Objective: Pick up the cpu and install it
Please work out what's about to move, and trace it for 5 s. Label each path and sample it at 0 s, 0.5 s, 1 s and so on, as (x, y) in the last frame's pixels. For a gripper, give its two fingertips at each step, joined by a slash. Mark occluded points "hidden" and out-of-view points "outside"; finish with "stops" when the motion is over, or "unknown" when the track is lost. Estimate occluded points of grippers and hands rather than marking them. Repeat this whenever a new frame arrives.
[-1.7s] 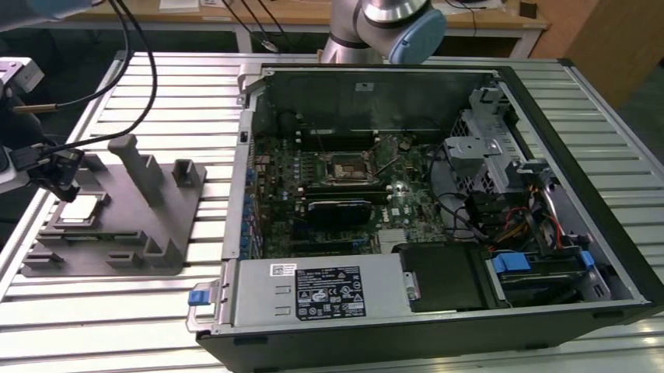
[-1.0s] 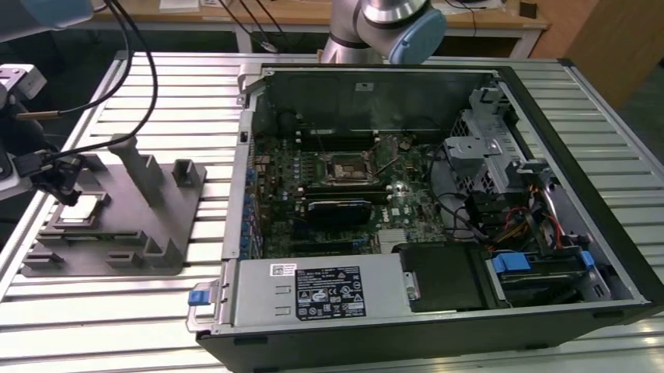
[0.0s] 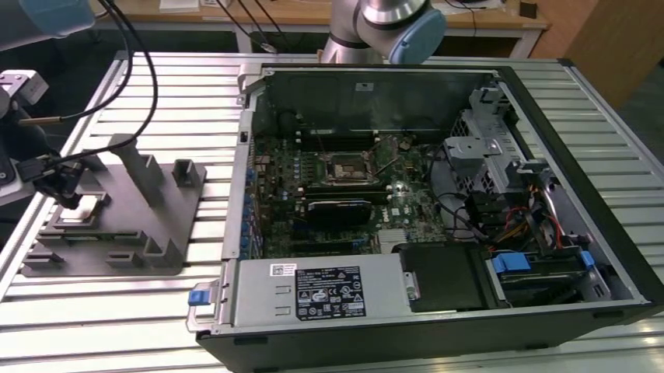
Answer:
gripper: (75, 203)/(75, 203) (76, 204)/(76, 204) (77, 205)/(76, 205) (77, 205)/(76, 205) (79, 206)/(75, 206) (86, 206)/(67, 205) (91, 205)/(61, 205) (93, 205)/(61, 204) (95, 205)/(63, 204) stops

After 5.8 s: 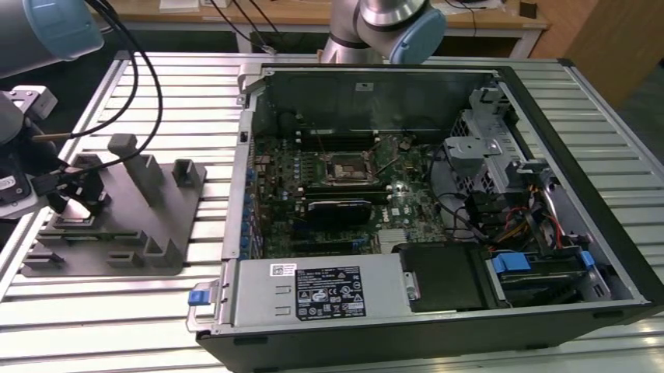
silver square CPU: (79, 208) (79, 208) (79, 208) (79, 208) (79, 208) (79, 208) (79, 208) (78, 208) (75, 204) (72, 201) (69, 197)

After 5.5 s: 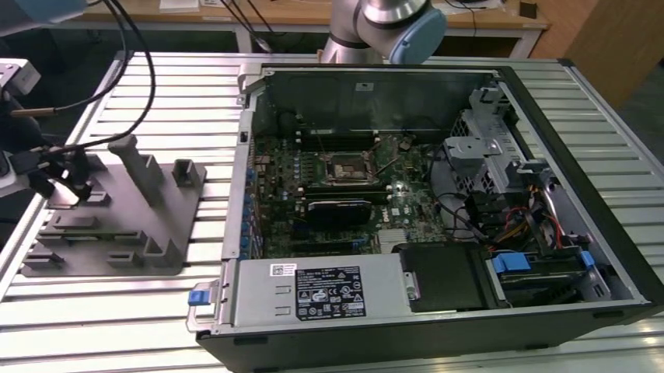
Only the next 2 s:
silver square CPU: (66, 194) (55, 184) (45, 174) (34, 164) (25, 156)
gripper: (86, 194)/(56, 193) (77, 183)/(46, 183) (69, 174)/(37, 174) (59, 163)/(26, 163) (50, 153)/(16, 152)

